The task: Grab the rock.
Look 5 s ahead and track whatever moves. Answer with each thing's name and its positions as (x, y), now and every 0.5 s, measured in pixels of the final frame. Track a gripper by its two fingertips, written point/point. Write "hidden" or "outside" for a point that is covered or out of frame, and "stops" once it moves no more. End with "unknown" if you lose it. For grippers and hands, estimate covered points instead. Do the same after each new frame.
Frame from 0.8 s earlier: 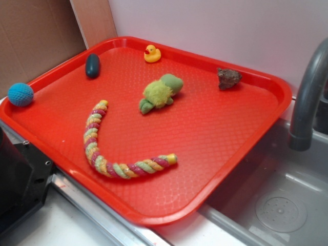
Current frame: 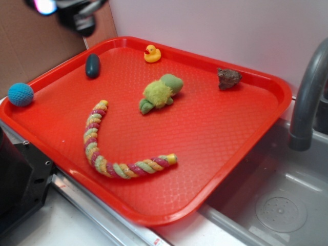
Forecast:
brown rock: (229, 78) (229, 78) (229, 78) (232, 79) (233, 78) (232, 77) (232, 77) (229, 77) (228, 77) (225, 72) (221, 67)
robot's right gripper: (36, 12)/(64, 28) (139, 17)/(174, 27) (176, 43)/(208, 55) (178, 48)/(209, 61) (211, 79)/(243, 93) (219, 77)/(252, 91) (216, 57)/(249, 69) (221, 67)/(254, 80) (218, 71)/(248, 85) (221, 77)/(243, 86) (215, 49)/(244, 55)

